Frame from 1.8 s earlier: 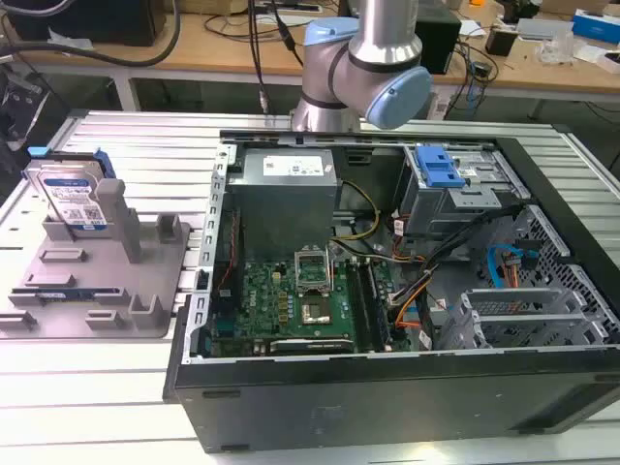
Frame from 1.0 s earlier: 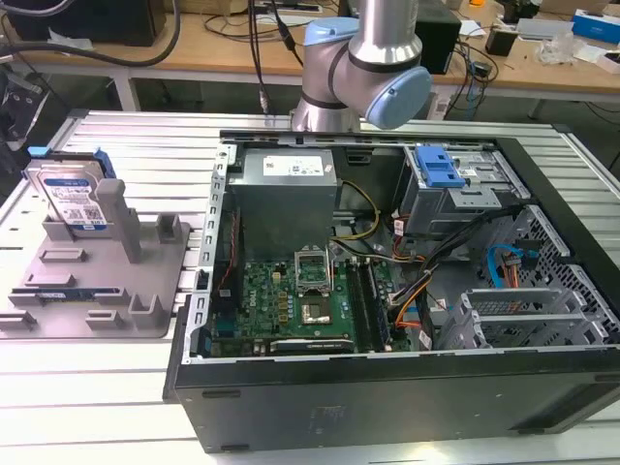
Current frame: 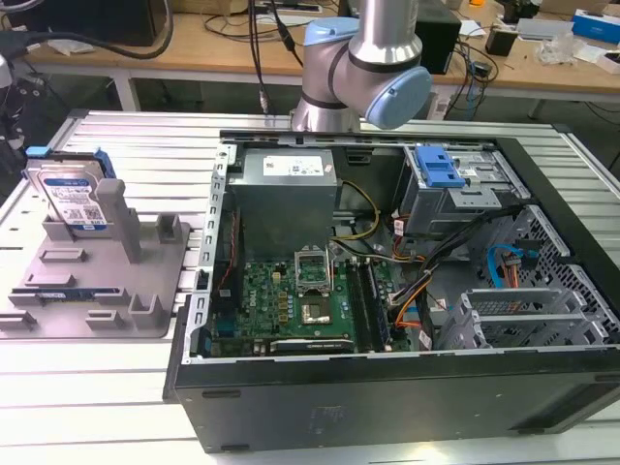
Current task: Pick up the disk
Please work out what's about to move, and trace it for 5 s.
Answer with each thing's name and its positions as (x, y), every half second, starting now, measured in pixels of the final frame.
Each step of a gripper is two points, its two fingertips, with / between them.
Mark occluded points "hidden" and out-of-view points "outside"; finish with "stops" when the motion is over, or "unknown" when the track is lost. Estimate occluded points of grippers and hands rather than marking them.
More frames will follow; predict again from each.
robot gripper: (12, 172)/(26, 169) (9, 171)/(28, 167) (6, 169)/(31, 165) (2, 167)/(33, 163) (1, 166)/(35, 161) (0, 165)/(36, 160) (0, 165)/(38, 158) (0, 166)/(38, 156) (0, 168)/(36, 155) (1, 169)/(34, 153) (2, 169)/(32, 152)

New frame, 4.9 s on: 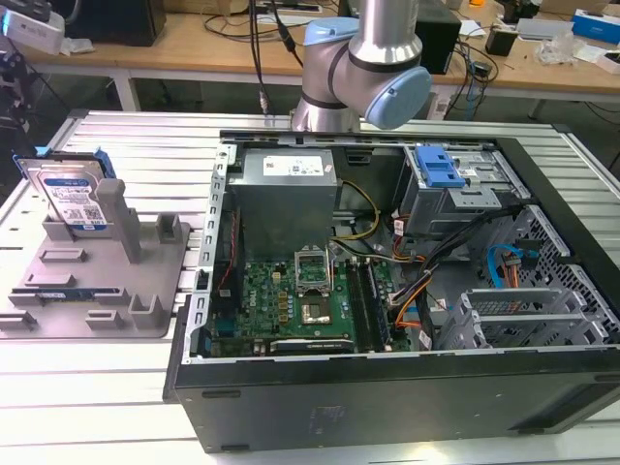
robot gripper: (2, 169)/(32, 152) (3, 169)/(30, 151) (4, 167)/(29, 148) (4, 164)/(27, 144) (5, 160)/(26, 140) (5, 157)/(24, 136) (6, 156)/(25, 134) (8, 155)/(25, 133) (10, 154)/(26, 131) (11, 153)/(26, 130) (15, 155)/(29, 132)

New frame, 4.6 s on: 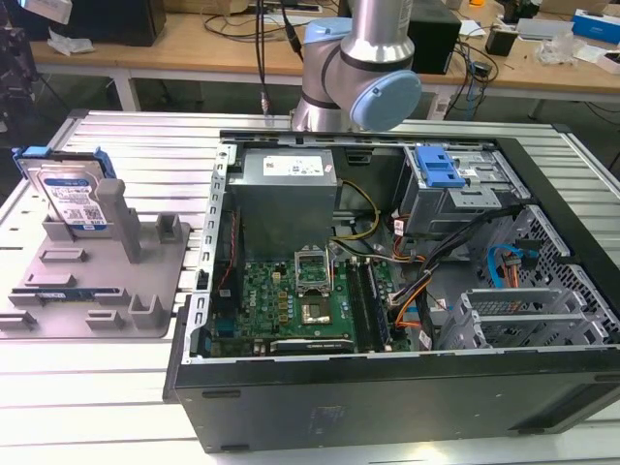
robot gripper: (12, 153)/(26, 130) (15, 156)/(30, 133) (19, 158)/(33, 136) (23, 161)/(37, 140) (27, 165)/(41, 143) (32, 171)/(46, 149) (34, 174)/(47, 153) (35, 177)/(49, 156) (37, 178)/(50, 157) stops

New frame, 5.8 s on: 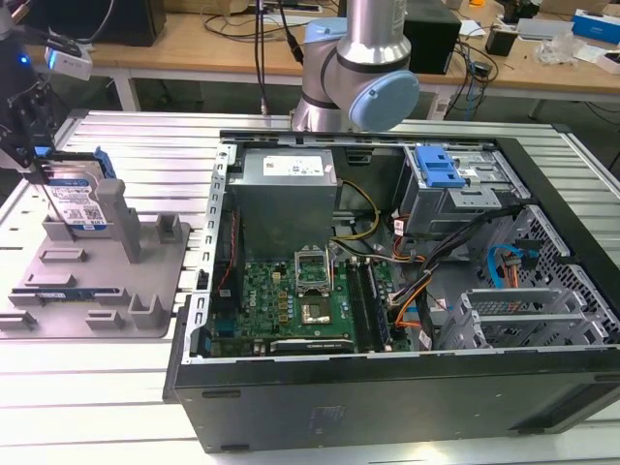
hard disk drive in blue caddy: (75, 194) (75, 194) (75, 194) (75, 194) (75, 194) (75, 194) (75, 194) (75, 194) (75, 194) (75, 193) (69, 181)
robot gripper: (40, 182)/(52, 161) (42, 182)/(51, 163) (43, 182)/(51, 165) (42, 183)/(52, 164) (42, 183)/(53, 164) (42, 184)/(52, 165) (45, 182)/(50, 169) (45, 182)/(50, 169) (45, 182)/(50, 168) (45, 181)/(50, 168) (37, 168)/(44, 155)

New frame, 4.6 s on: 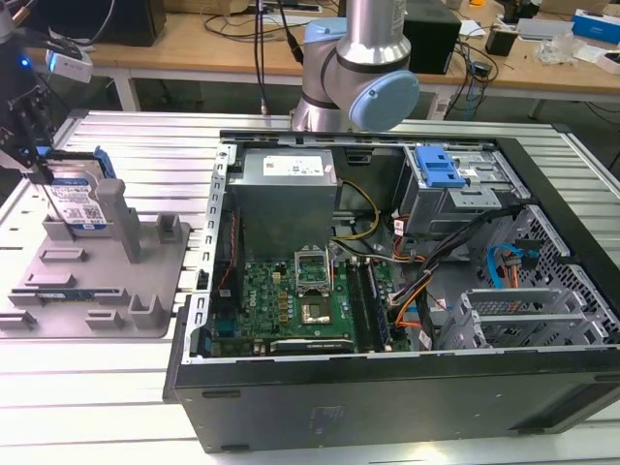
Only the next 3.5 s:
hard disk drive in blue caddy: (75, 193) (67, 178) (60, 163) (52, 146) (44, 129) (27, 92) (15, 65) (12, 59)
robot gripper: (45, 181)/(50, 168) (35, 164)/(42, 151) (26, 146)/(33, 134) (15, 127)/(23, 115) (5, 108)/(13, 96) (1, 65)/(5, 53) (0, 32)/(0, 21) (0, 26)/(0, 15)

